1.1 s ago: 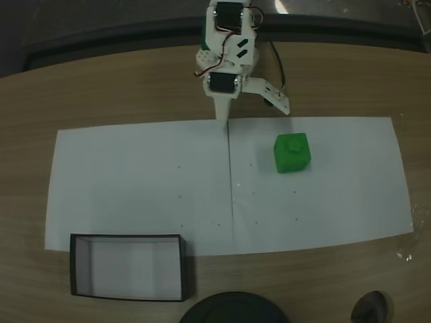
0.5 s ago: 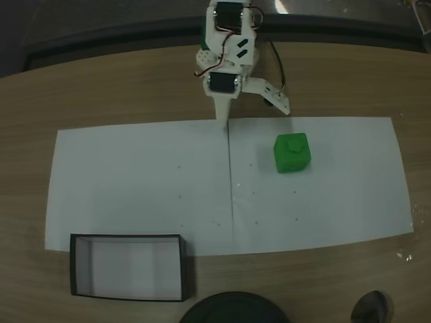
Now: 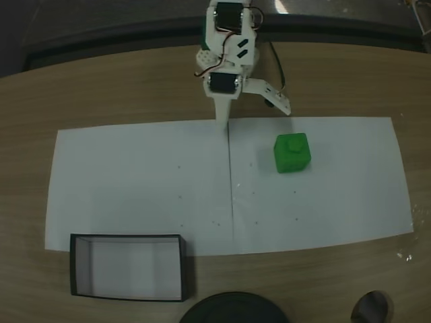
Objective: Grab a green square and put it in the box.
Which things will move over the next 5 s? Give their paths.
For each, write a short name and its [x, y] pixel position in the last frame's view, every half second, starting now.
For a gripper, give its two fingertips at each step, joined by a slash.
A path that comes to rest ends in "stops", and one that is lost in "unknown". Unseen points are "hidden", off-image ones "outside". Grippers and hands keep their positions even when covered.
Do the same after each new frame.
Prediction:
green block: [292, 153] [292, 153] [292, 153] [292, 153] [292, 153] [291, 152] [276, 154] [216, 193] [156, 232] [129, 255] [130, 262]
white robot gripper: [222, 130]/[222, 127] [238, 129]/[235, 123] [286, 124]/[267, 101] [297, 164]/[274, 123] [326, 158]/[292, 120] [304, 172]/[280, 135] [285, 168]/[273, 140] [219, 208]/[217, 184] [152, 248]/[160, 227] [135, 240]/[145, 223] [160, 188]/[168, 177]

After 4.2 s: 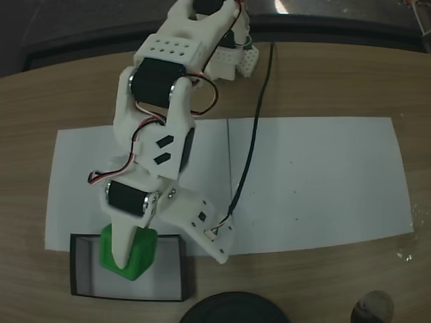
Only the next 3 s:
green block: [128, 250] [129, 258] [130, 266] [131, 273] stops
white robot gripper: [121, 267]/[133, 248] [147, 216]/[156, 202] [172, 164]/[178, 156] [193, 123]/[196, 119] outside [220, 103]/[221, 99] [226, 139]/[226, 135]

